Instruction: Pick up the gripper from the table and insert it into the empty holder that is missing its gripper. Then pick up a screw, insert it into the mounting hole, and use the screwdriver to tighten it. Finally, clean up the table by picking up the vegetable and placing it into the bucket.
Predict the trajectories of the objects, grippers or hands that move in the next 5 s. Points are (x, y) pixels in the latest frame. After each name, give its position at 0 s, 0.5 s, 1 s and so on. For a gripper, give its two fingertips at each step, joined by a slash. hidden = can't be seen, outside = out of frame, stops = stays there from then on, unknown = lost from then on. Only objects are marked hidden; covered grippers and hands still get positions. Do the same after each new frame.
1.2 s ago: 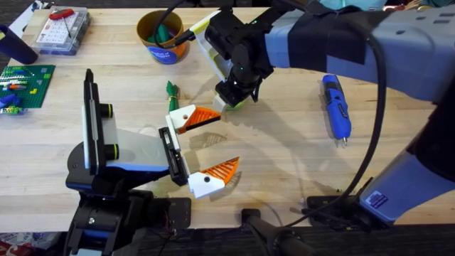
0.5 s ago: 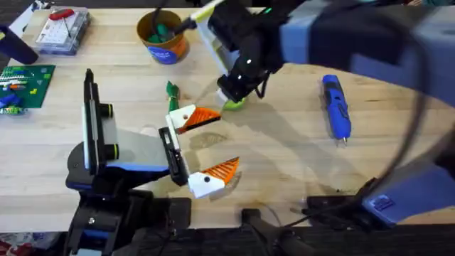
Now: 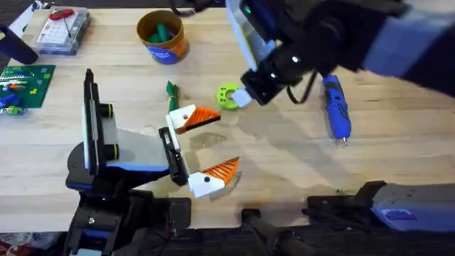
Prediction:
robot's right gripper: (245, 96)/(257, 86) (244, 103)/(256, 95) (235, 104)/(247, 97) (239, 94)/(250, 88) (238, 98)/(249, 91) (236, 101)/(247, 94) (238, 97)/(244, 94) (236, 96)/(243, 92) (235, 94)/(242, 90) (237, 93)/(240, 91) (238, 92)/(238, 92)

